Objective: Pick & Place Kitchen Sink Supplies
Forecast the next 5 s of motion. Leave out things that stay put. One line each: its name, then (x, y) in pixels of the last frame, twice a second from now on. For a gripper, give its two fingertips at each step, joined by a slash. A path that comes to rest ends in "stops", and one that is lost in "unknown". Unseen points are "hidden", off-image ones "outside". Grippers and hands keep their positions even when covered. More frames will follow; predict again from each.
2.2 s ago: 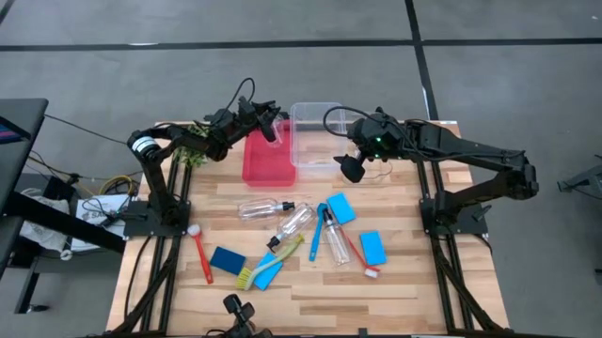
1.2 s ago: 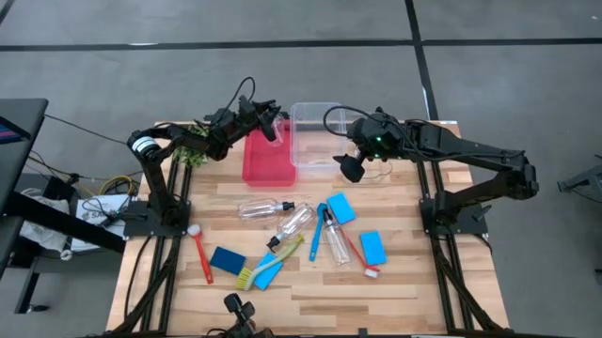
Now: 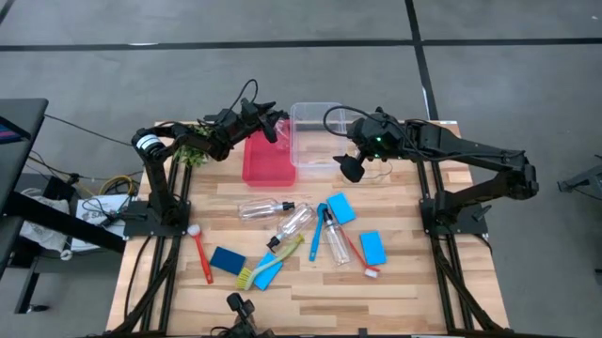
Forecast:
left gripper: (276, 102)/(283, 112) (277, 106)/(284, 114) (278, 108)/(285, 115) (278, 108)/(285, 115) (278, 107)/(285, 115) (277, 108)/(284, 117) (274, 110)/(281, 120) (270, 113)/(277, 125) (268, 133)/(274, 147) (278, 182)/(282, 195) (277, 215)/(277, 229)
right gripper: (338, 154)/(333, 158) (338, 154)/(333, 158) (338, 154)/(333, 158) (338, 154)/(333, 158) (338, 154)/(333, 158) (338, 154)/(333, 158) (338, 154)/(333, 158) (338, 154)/(333, 159) (340, 158)/(335, 164) (343, 175)/(337, 185) (338, 202)/(327, 216)

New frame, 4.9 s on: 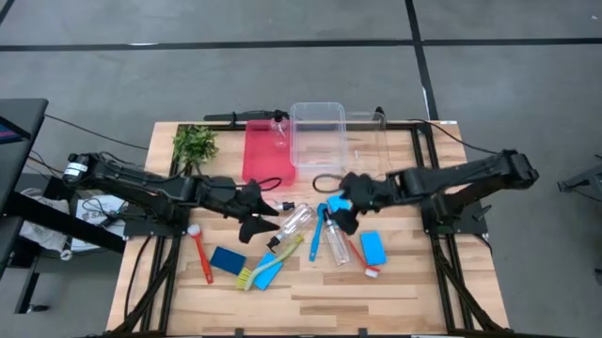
clear pump bottle: (336, 239) (336, 239) (336, 239) (336, 239) (340, 241) (341, 242) (343, 243) (345, 244) (336, 242) (314, 236) (291, 229)
left gripper: (279, 214)/(279, 228) (269, 220)/(266, 234) (259, 225)/(253, 240) (249, 231)/(240, 246) (252, 225)/(244, 239) (252, 225)/(244, 239) (252, 225)/(244, 239) (252, 225)/(244, 239) (252, 220)/(244, 234) (253, 206)/(245, 222) (254, 192)/(245, 209)
right gripper: (338, 201)/(327, 215) (338, 208)/(326, 219) (338, 215)/(325, 224) (338, 222)/(324, 228) (339, 226)/(325, 232) (339, 226)/(326, 232) (339, 227)/(327, 233) (339, 228)/(329, 234) (329, 224)/(321, 231) (304, 213)/(300, 221) (279, 202)/(278, 211)

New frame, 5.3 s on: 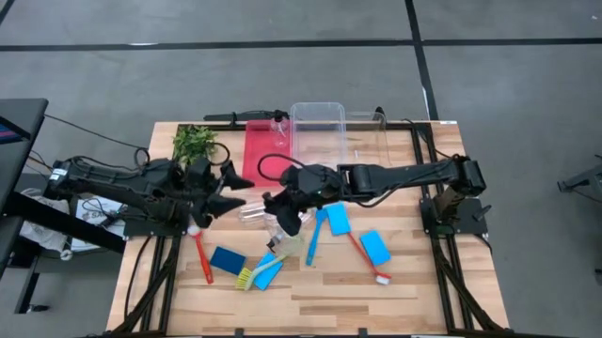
clear pump bottle: (277, 225) (274, 225) (271, 225) (272, 227) (274, 229) (273, 229) (274, 229) (275, 228) (268, 198) (246, 153) (258, 131)
left gripper: (254, 184)/(245, 202) (264, 189)/(257, 206) (272, 192)/(267, 208) (277, 194)/(272, 210) (281, 197)/(278, 208) (281, 199)/(279, 207) (281, 199)/(279, 207) (282, 200)/(280, 207) (269, 175)/(268, 183) (238, 132)/(244, 137) (252, 114)/(257, 119)
right gripper: (264, 195)/(265, 205) (265, 196)/(265, 205) (265, 196)/(265, 206) (266, 198)/(266, 207) (268, 200)/(268, 210) (268, 198)/(263, 214) (275, 193)/(265, 214) (281, 197)/(272, 219) (304, 186)/(299, 203) (338, 166)/(330, 183) (340, 155)/(334, 174)

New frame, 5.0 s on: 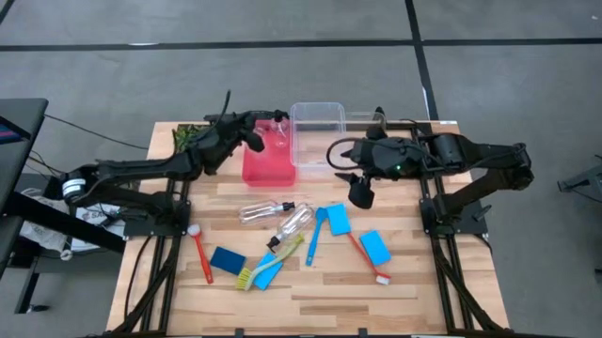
left gripper: (252, 114)/(257, 119) (254, 113)/(258, 120) (257, 113)/(260, 120) (260, 113)/(262, 121) (261, 113)/(265, 122) (262, 112)/(268, 124) (262, 115)/(269, 128) (261, 118)/(269, 132) (259, 154)/(265, 168) (257, 196)/(260, 211) (255, 239)/(255, 254)
right gripper: (340, 155)/(334, 174) (346, 137)/(339, 154) (353, 119)/(344, 135) (356, 112)/(346, 127) (356, 112)/(346, 127) (356, 112)/(346, 127) (353, 117)/(344, 132) (351, 123)/(341, 139) (338, 147)/(331, 163) (323, 176)/(320, 193) (308, 205)/(308, 222)

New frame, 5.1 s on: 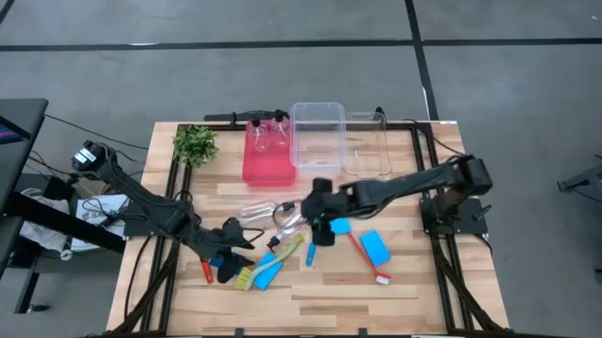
right gripper: (305, 210)/(306, 228) (290, 218)/(298, 235) (285, 222)/(296, 236) (286, 221)/(296, 235) (285, 221)/(296, 234) (285, 221)/(295, 233) (285, 221)/(295, 233) (284, 222)/(293, 234) (282, 224)/(291, 236) (280, 226)/(289, 238) (277, 228)/(287, 239)

